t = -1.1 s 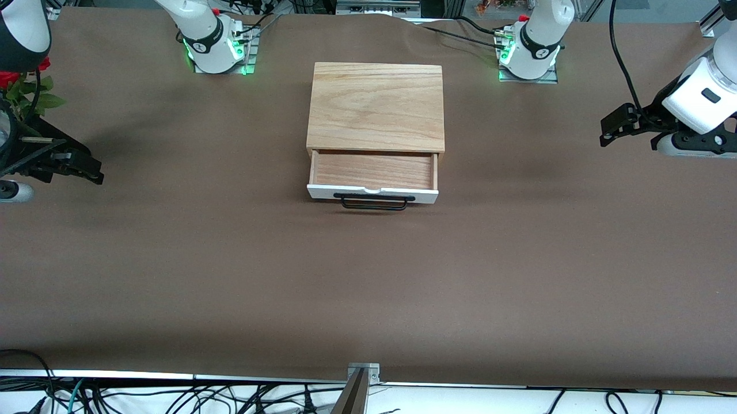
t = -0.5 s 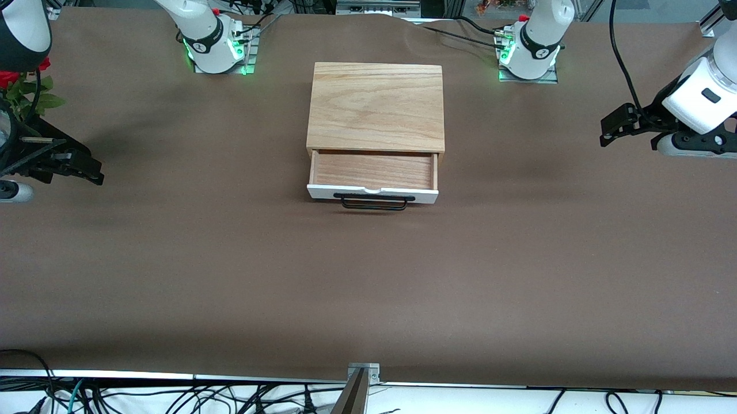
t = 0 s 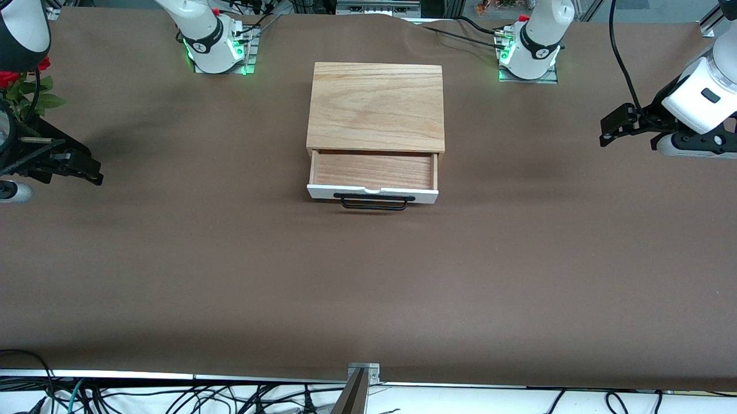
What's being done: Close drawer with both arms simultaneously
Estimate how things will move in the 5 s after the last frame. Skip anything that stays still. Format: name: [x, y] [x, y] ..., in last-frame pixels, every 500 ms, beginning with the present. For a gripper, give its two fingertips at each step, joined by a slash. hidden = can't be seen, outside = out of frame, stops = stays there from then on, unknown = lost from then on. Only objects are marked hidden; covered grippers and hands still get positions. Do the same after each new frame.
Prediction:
robot's left gripper: [602, 142]/[649, 145] [602, 142]/[648, 145] [602, 142]/[648, 145] [602, 142]/[648, 145] [601, 142]/[648, 145] [550, 156]/[589, 164] [465, 194]/[499, 202] [403, 208]/[432, 214] [382, 203]/[408, 205] stops
robot's right gripper: [53, 180]/[100, 182] [53, 180]/[100, 182] [52, 180]/[99, 182] [52, 180]/[99, 182] [54, 182]/[101, 183] [91, 193]/[131, 193] [185, 221]/[222, 214] [269, 228]/[301, 218] [299, 218]/[330, 209] [315, 209]/[345, 199] [319, 207]/[349, 197]

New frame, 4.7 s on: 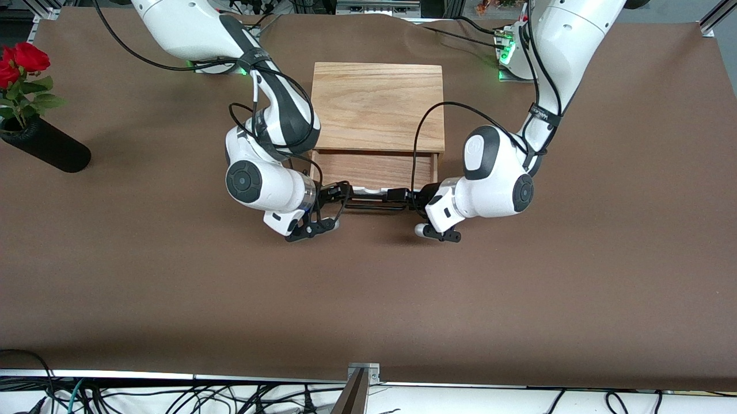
white-fronted wooden drawer: [373, 160] [373, 159] [374, 150] [375, 135] [375, 127] stops
robot's left gripper: [383, 199]/[408, 205] [384, 198]/[408, 204] [383, 191]/[407, 198] [383, 175]/[406, 183] [384, 156]/[407, 165] [384, 154]/[408, 163] [392, 156]/[416, 166] [458, 188]/[489, 201] [564, 205]/[605, 213] [619, 146]/[667, 152] [614, 141]/[661, 146]
robot's right gripper: [319, 207]/[349, 197] [319, 206]/[349, 197] [320, 199]/[350, 189] [325, 184]/[354, 172] [323, 170]/[352, 158] [322, 168]/[350, 156] [319, 179]/[348, 167] [270, 221]/[304, 211] [185, 245]/[222, 243] [91, 222]/[135, 224] [46, 168]/[96, 171]

